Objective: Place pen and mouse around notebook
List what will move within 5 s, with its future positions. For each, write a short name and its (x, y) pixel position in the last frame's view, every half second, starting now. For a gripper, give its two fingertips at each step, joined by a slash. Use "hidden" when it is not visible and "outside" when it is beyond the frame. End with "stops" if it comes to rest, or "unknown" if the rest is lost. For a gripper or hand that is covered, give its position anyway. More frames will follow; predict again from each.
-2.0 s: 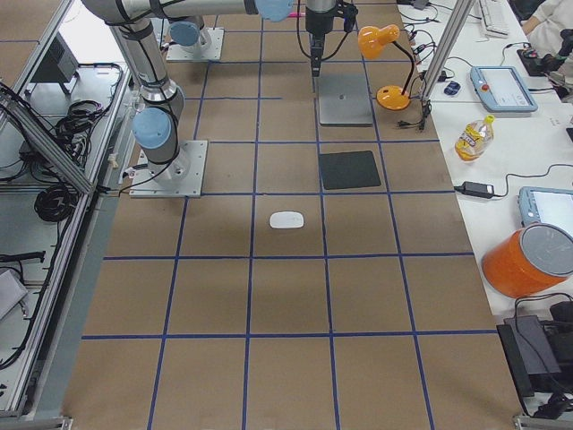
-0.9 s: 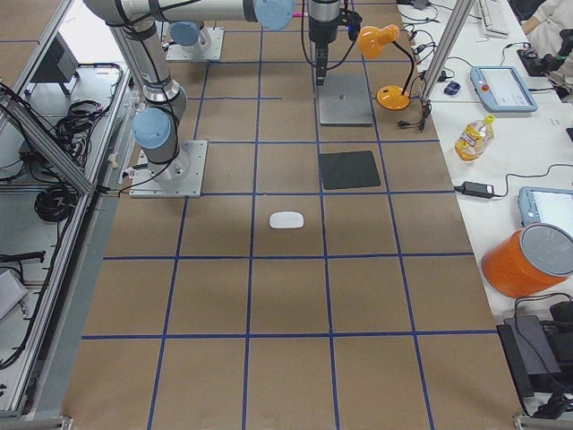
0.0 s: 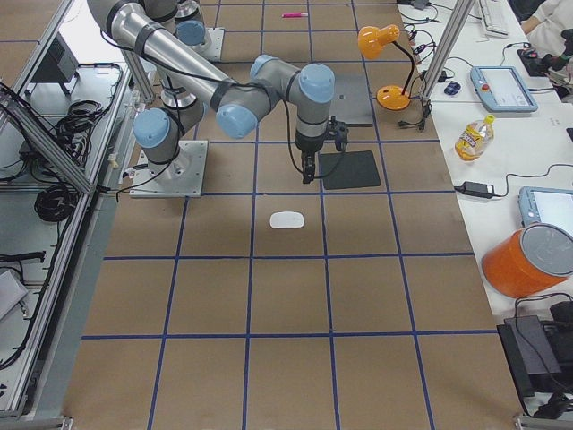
white computer mouse: (286, 219) (286, 219) (286, 219) (286, 219) (292, 215) (314, 196) (335, 177) (349, 165) stops
pink pen: (295, 15) (295, 15) (295, 15) (295, 15) (295, 15) (295, 15) (295, 15) (295, 14) (298, 9) (303, 11) (308, 24)
left gripper: outside outside outside outside (293, 10)/(293, 4) (293, 12)/(293, 7) (293, 15)/(293, 11) (294, 16)/(294, 12) (297, 12)/(297, 9) (304, 12)/(301, 10) (310, 24)/(305, 22)
right gripper: (307, 183)/(308, 174) (295, 212)/(296, 201) (287, 230)/(288, 218) (285, 231)/(286, 218) (290, 226)/(290, 213) (312, 207)/(312, 194) (335, 187)/(334, 175) (350, 175)/(349, 162) (351, 175)/(349, 162) (350, 171)/(349, 159) (347, 147)/(348, 137)

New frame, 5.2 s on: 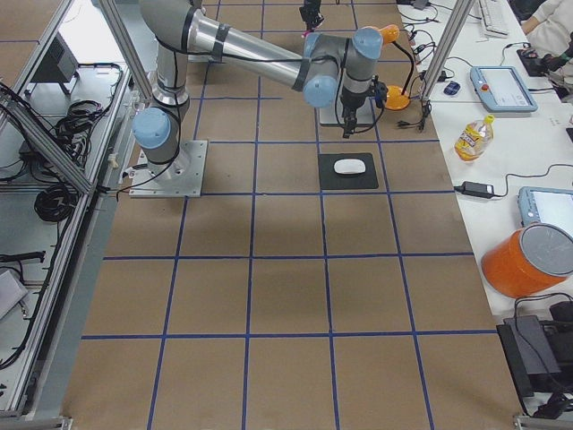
pink pen: (310, 29) (304, 49) (299, 70) (295, 85) (295, 92) (295, 96) stops
left gripper: (312, 29)/(307, 27) (308, 48)/(301, 47) (303, 68)/(296, 67) (300, 83)/(292, 82) (301, 88)/(292, 88) (303, 92)/(291, 91) (306, 93)/(289, 91) outside outside outside outside
right gripper: (346, 138)/(347, 128) (334, 114)/(335, 105) (322, 90)/(323, 82) (314, 73)/(314, 67) stops

